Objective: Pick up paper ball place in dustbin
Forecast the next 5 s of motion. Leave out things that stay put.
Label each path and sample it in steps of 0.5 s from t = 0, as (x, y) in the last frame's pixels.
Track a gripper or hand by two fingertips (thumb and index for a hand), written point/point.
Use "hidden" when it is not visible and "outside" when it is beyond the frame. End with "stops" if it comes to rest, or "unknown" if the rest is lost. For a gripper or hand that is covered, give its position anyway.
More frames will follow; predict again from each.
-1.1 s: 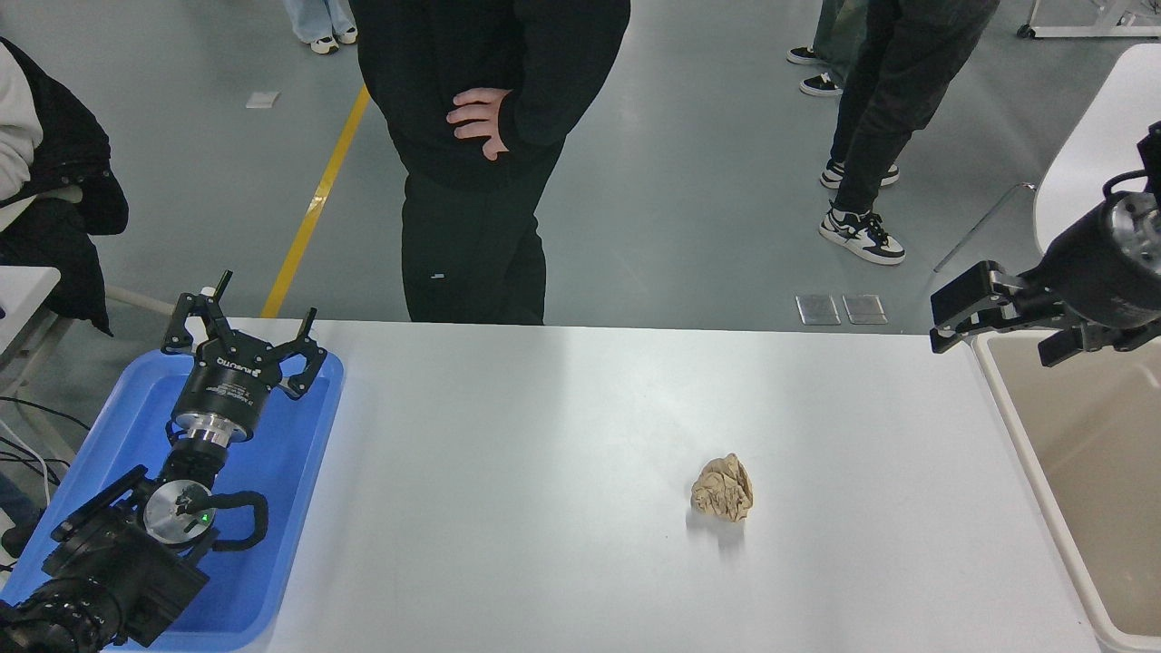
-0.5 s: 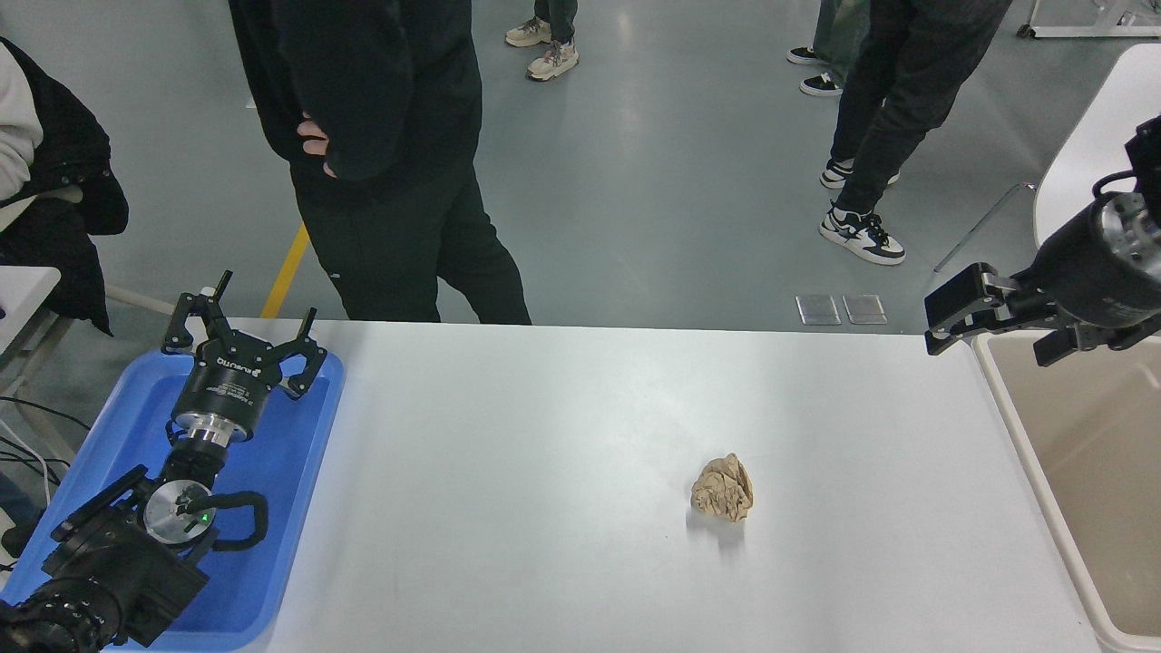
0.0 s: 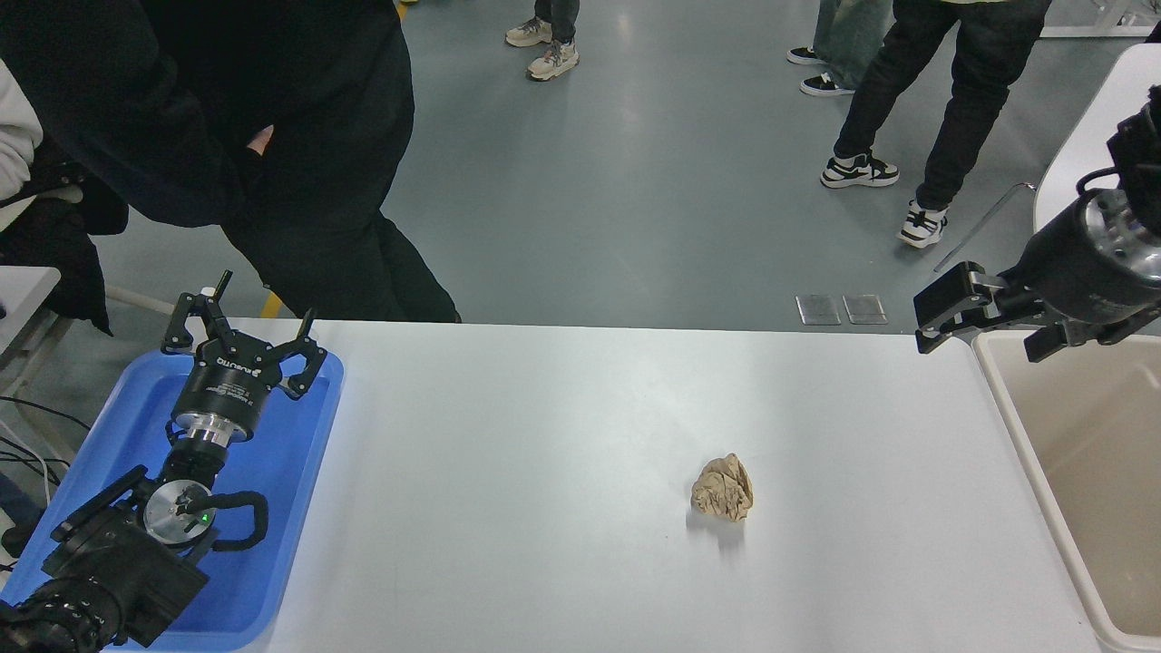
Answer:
crumpled brown paper ball: (722, 490) (722, 490) (722, 490) (722, 490) (722, 490) (722, 490) (722, 490) (722, 490) (745, 500) (782, 441) (849, 329)
human hand on the left: outside outside outside outside (254, 5)/(272, 25) (249, 23)/(271, 50) (218, 63)/(247, 102) (228, 76)/(259, 116) (288, 59)/(313, 104) (274, 53)/(291, 92) (242, 65)/(264, 105)
human hand on the right: (265, 131)/(250, 147) (256, 84)/(249, 98) (261, 35)/(254, 48) (333, 13)/(328, 28) (457, 1)/(452, 13) (468, 5)/(466, 24) (450, 14)/(448, 41) (460, 11)/(459, 38) (530, 14)/(525, 47) (513, 33)/(503, 61) (480, 24)/(471, 53)
robot's right gripper: (926, 348)/(1027, 357) (908, 346)/(1007, 352) (879, 326)/(974, 330) (800, 328)/(886, 323) (707, 391)/(779, 384) (687, 436)/(754, 438) (705, 452)/(770, 458) (706, 472)/(771, 478) (742, 490)/(742, 490) (770, 447)/(770, 447) (831, 329)/(831, 329)

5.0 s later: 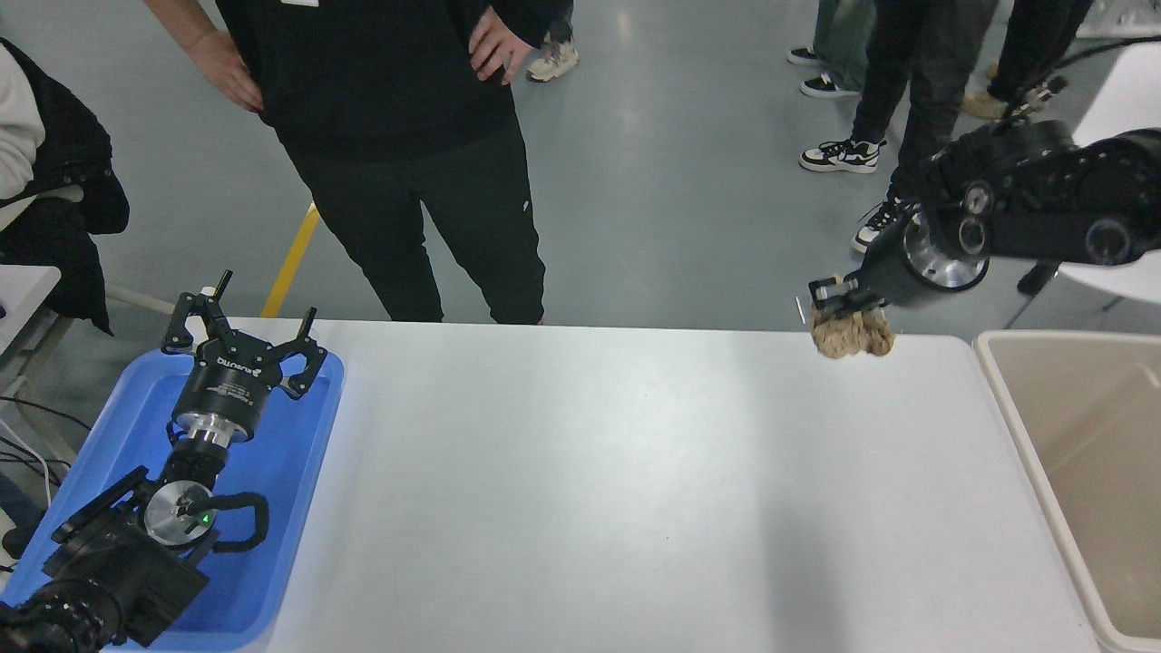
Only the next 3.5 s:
crumpled brown paper ball: (851, 326) (888, 264) (1002, 247) hidden hidden hidden hidden hidden
human hand on the left: (241, 65)/(263, 105) (322, 63)/(346, 100) (426, 28)/(440, 62) (541, 150)/(546, 188) (539, 239)/(529, 275) (402, 254)/(381, 281) (646, 236)/(644, 258) (1104, 176)/(1113, 193)
human hand on the right: (479, 24)/(470, 53) (542, 6)/(542, 33) (640, 11)/(636, 42) outside outside outside outside outside
robot's right gripper: (833, 326)/(833, 326) (872, 249)/(872, 249) (976, 230)/(976, 230) outside outside outside (1154, 388)/outside (1137, 309)/(1159, 379)

